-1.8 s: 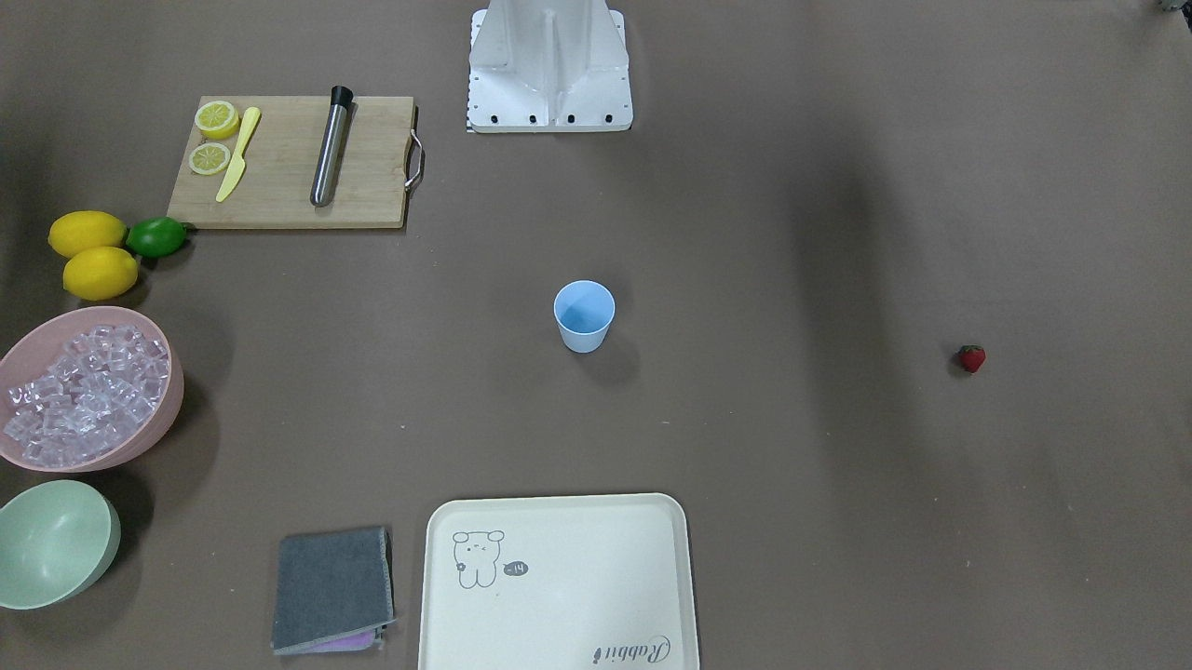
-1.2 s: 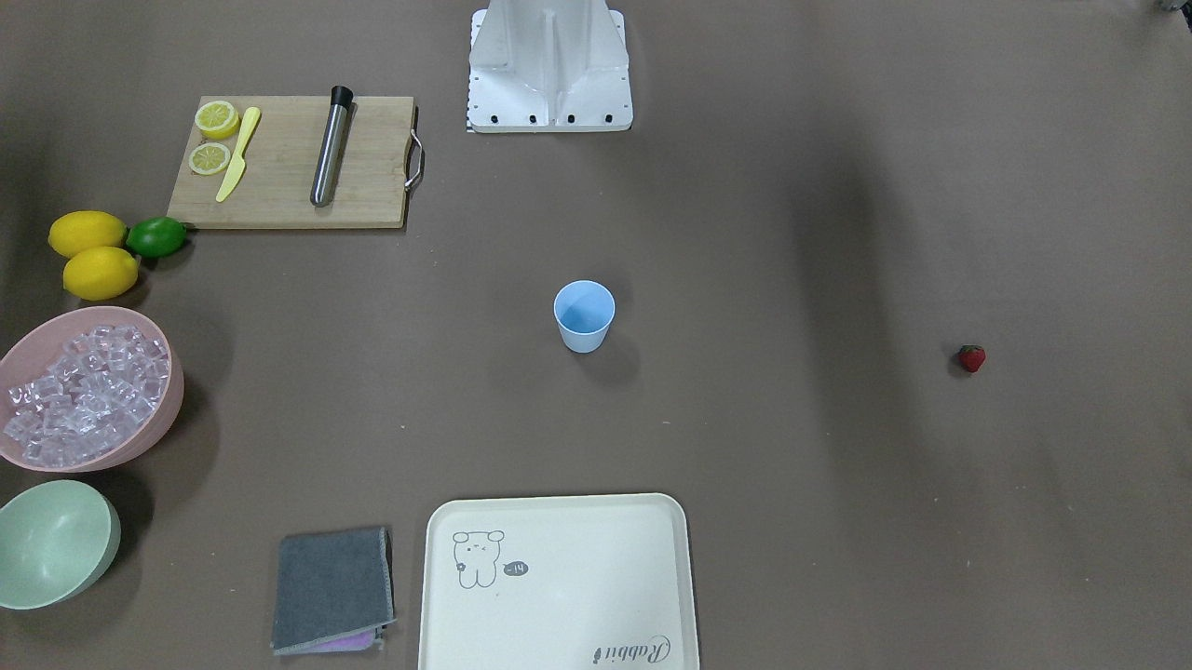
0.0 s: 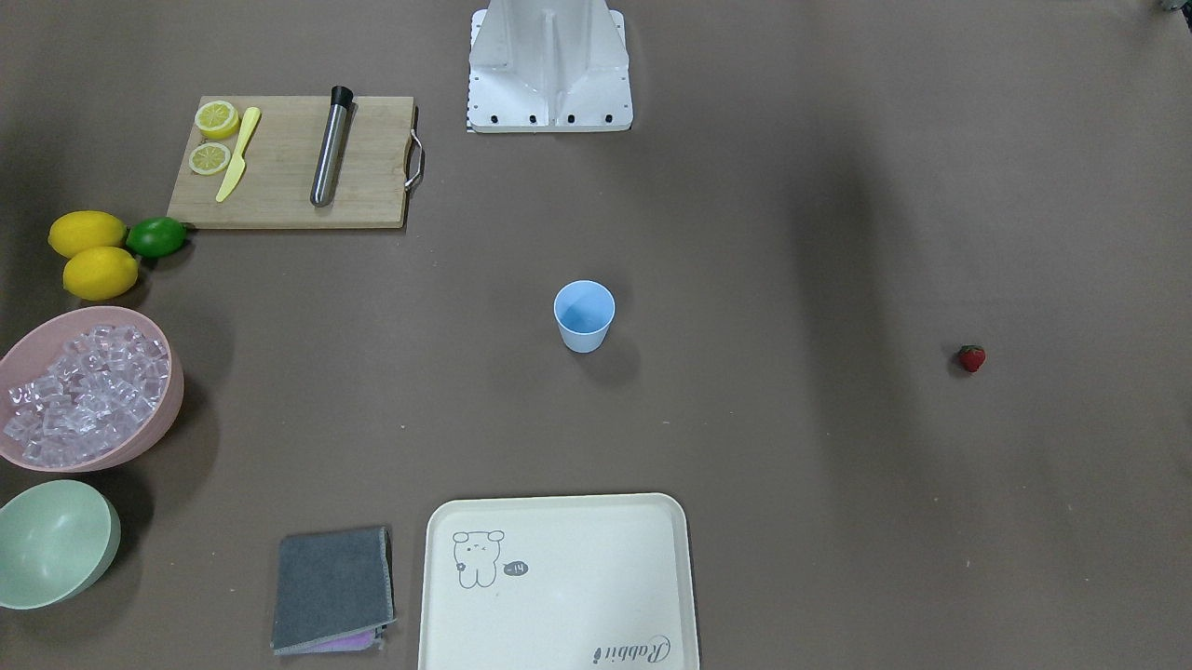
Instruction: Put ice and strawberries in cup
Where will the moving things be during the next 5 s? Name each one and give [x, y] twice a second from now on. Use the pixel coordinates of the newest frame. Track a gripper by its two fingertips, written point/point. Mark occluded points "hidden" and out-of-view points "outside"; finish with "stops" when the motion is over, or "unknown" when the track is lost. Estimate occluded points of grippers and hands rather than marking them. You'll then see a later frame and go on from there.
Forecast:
black robot gripper: outside outside outside outside outside [45, 408]/[125, 391] [54, 408]/[129, 391] [62, 408]/[133, 392] stops

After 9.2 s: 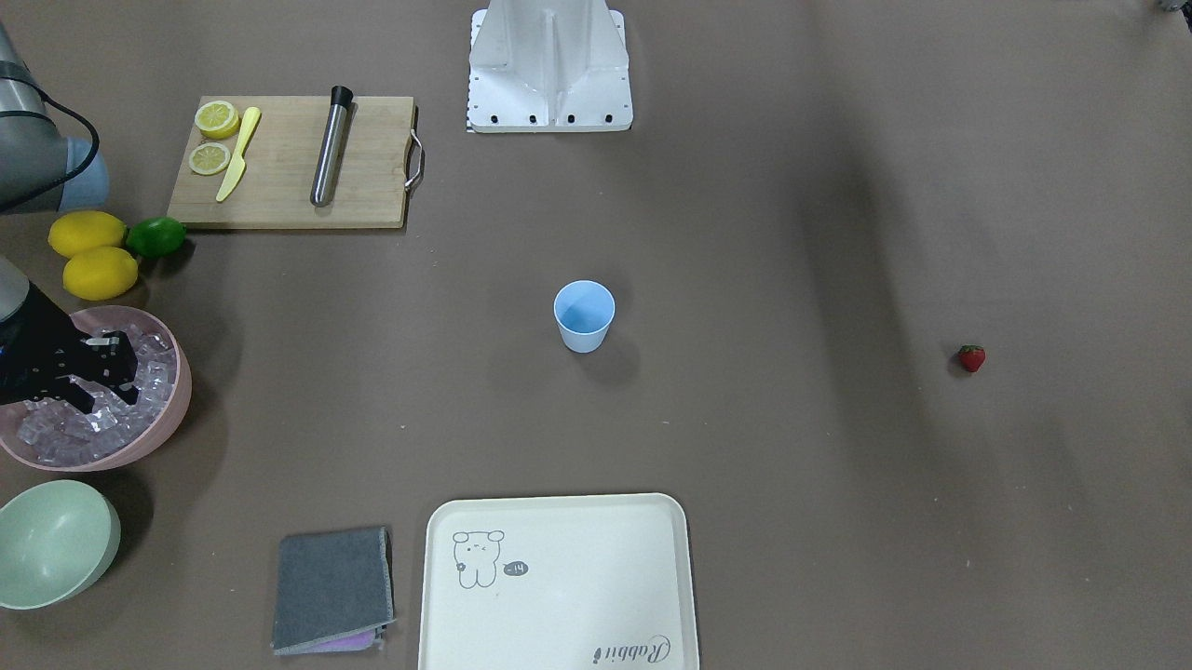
clear ice cube: [112, 408] [110, 404] [109, 400] [149, 387] [226, 366] [307, 343] [445, 300] [535, 281] [557, 293] [579, 305] hidden
black robot gripper: [89, 411]/[134, 402] [92, 407]/[129, 400] [94, 402]/[124, 397] [136, 390]/[162, 386] [213, 370]/[239, 366] [294, 349]/[320, 345] [434, 310]/[458, 303] [525, 290]/[548, 282] [548, 298]/[572, 289] [570, 306]/[596, 296] [498, 333]/[533, 316]

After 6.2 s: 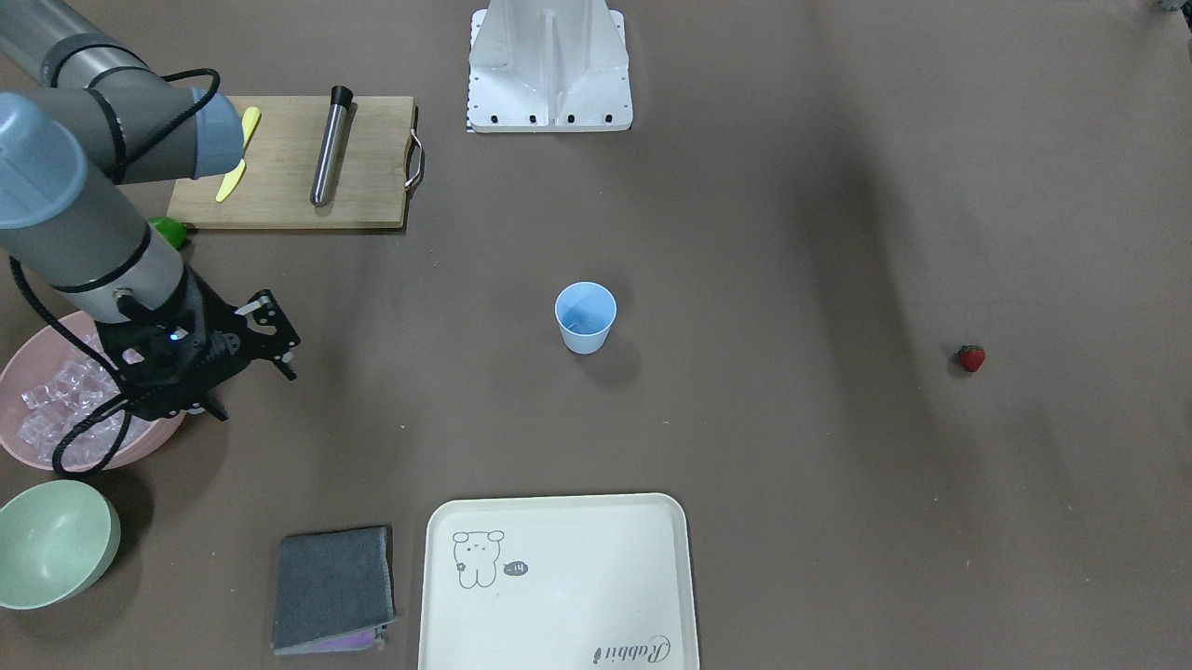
clear ice cube: hidden [153, 389] [153, 389] [153, 389] [154, 389] [156, 390] [155, 391] [153, 392] [184, 387] [286, 369] [387, 351]
black robot gripper: [223, 417]/[292, 378] [100, 403]/[165, 356] [96, 402]/[157, 354] [105, 402]/[163, 354] [114, 405]/[169, 357] [124, 410]/[176, 366] [131, 412]/[176, 374] [136, 409]/[171, 382] [173, 402]/[201, 382] [274, 384]/[304, 365] [376, 366]/[408, 349]

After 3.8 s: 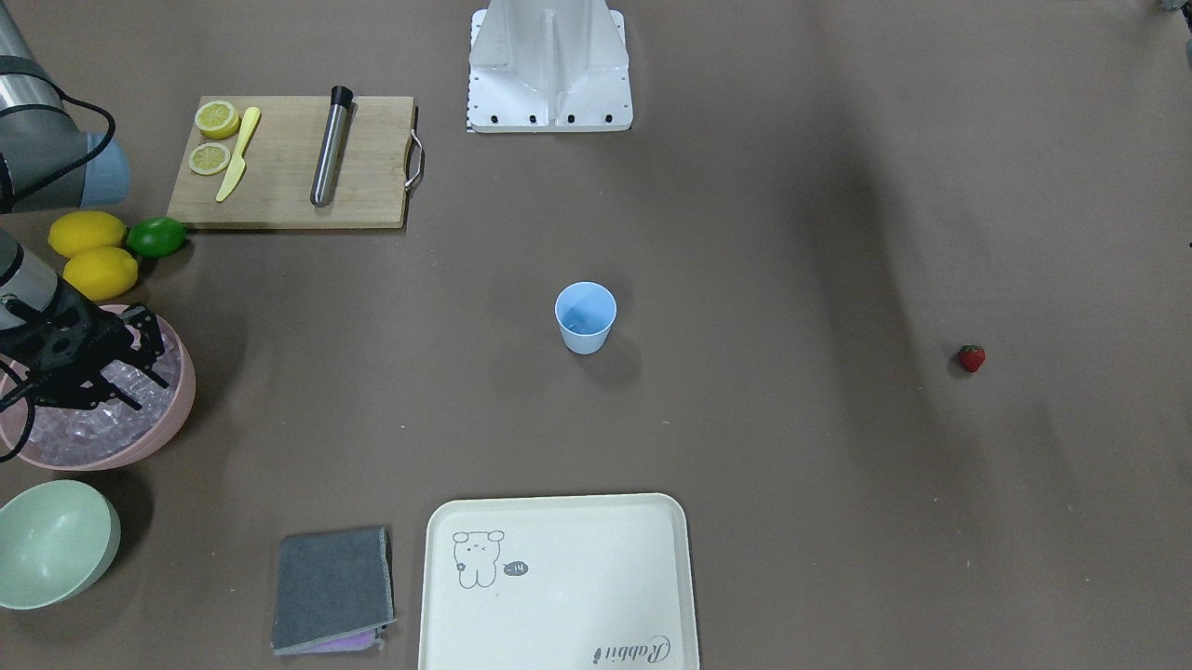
clear ice cube: [151, 393] [253, 375] [355, 356] [449, 334] [538, 306] [575, 294] [581, 290] [586, 287] hidden hidden hidden
black robot gripper: [140, 408]/[168, 387] [242, 389]/[271, 371] [343, 371]/[374, 354] [438, 348]/[469, 333] [526, 321]/[555, 308] [564, 309]/[592, 296] [568, 305]/[596, 293] [573, 302]/[601, 291] [575, 306]/[605, 294] [575, 311]/[609, 298] [496, 350]/[539, 332]

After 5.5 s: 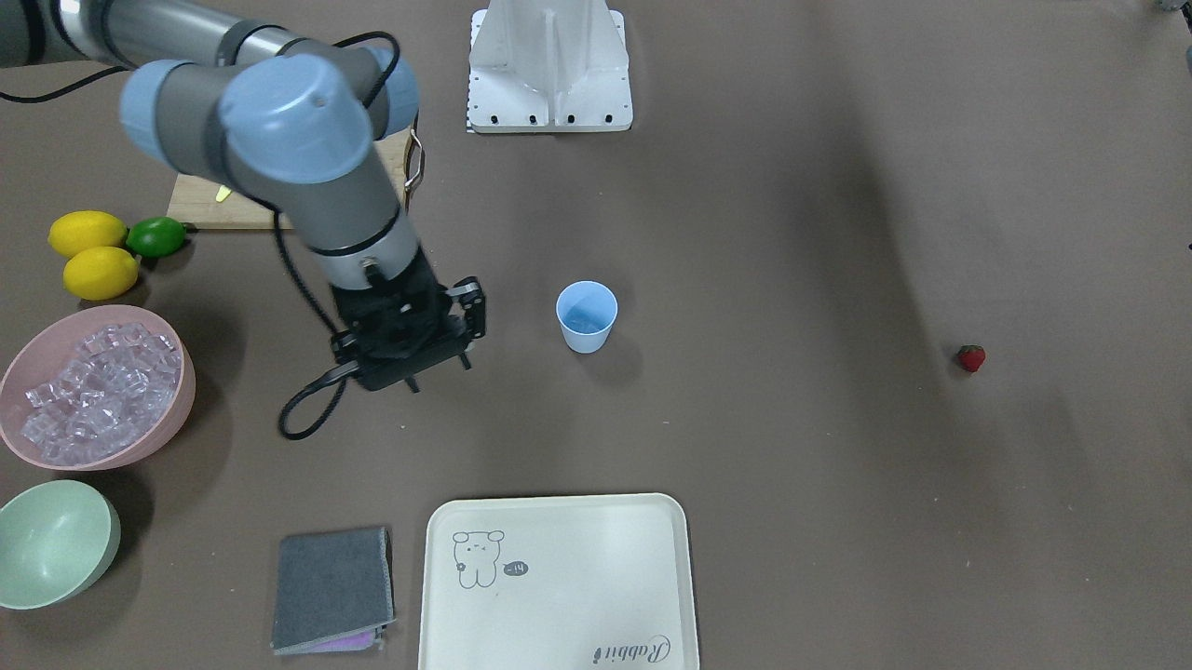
black robot gripper: [415, 391]/[468, 367] [233, 391]/[292, 368] [65, 392]/[130, 370] [58, 405]/[121, 383] [51, 419]/[113, 397] [60, 423]/[120, 403] [69, 423]/[129, 404] [69, 423]/[130, 404] [73, 422]/[132, 403] stops

